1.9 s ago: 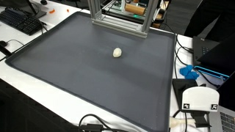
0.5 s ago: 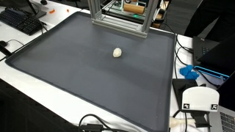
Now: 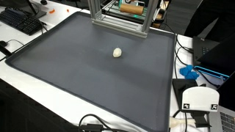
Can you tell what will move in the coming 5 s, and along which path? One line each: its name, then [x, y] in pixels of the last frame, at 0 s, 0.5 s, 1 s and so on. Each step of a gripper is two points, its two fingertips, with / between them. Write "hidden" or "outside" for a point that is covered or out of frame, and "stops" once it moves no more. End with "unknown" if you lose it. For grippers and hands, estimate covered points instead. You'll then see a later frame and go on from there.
wooden dough roller: [133, 4] [131, 11] [131, 18] [131, 23] [126, 32] [120, 39] [117, 43] [117, 42] [118, 41] [118, 42] [118, 46]
black robot gripper: outside outside outside [124, 1]/[141, 3] [119, 10]/[136, 11] [114, 19]/[130, 22] [111, 25]/[127, 27] [110, 24]/[126, 27] [111, 24]/[127, 27] [111, 25]/[127, 28] [111, 28]/[128, 31]

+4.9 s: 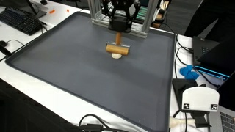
wooden dough roller: [118, 45] [118, 47] [118, 45] [118, 42] [118, 42] [117, 43] [117, 44] [117, 46] [120, 45] [124, 45] [123, 45]
black robot gripper: [112, 27]/[128, 30] [111, 29]/[127, 32] [112, 27]/[128, 30] [112, 26]/[128, 28] [111, 25]/[127, 29] [112, 25]/[126, 30] [112, 26]/[125, 31] [113, 27]/[124, 33] [116, 27]/[127, 33] [120, 28]/[132, 34] [119, 28]/[130, 34]

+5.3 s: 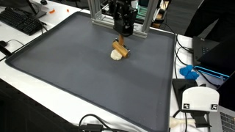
wooden dough roller: [121, 45] [116, 47] [113, 49] [113, 49] [114, 49] [116, 49] [124, 49] [128, 47] [125, 47] [123, 47] [122, 47]
black robot gripper: [117, 28]/[127, 34] [113, 29]/[123, 35] [110, 29]/[119, 36] [110, 30]/[118, 37] [111, 30]/[119, 37] [114, 30]/[120, 37] [120, 30]/[128, 37] [123, 30]/[134, 36] [119, 30]/[133, 34] [117, 31]/[132, 34] [115, 33]/[131, 33]

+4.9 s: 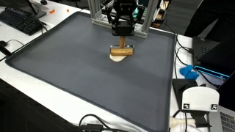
wooden dough roller: [122, 47] [122, 47] [122, 47] [123, 49] [126, 51] [128, 52] [128, 53] [124, 48] [122, 33] [122, 18] [120, 13]
black robot gripper: [115, 33]/[131, 33] [115, 33]/[131, 33] [115, 34]/[130, 32] [118, 35]/[132, 33] [121, 37]/[136, 35] [122, 38]/[138, 36] [122, 37]/[138, 37] [117, 29]/[135, 30] [116, 13]/[135, 15] [116, 0]/[135, 2] outside

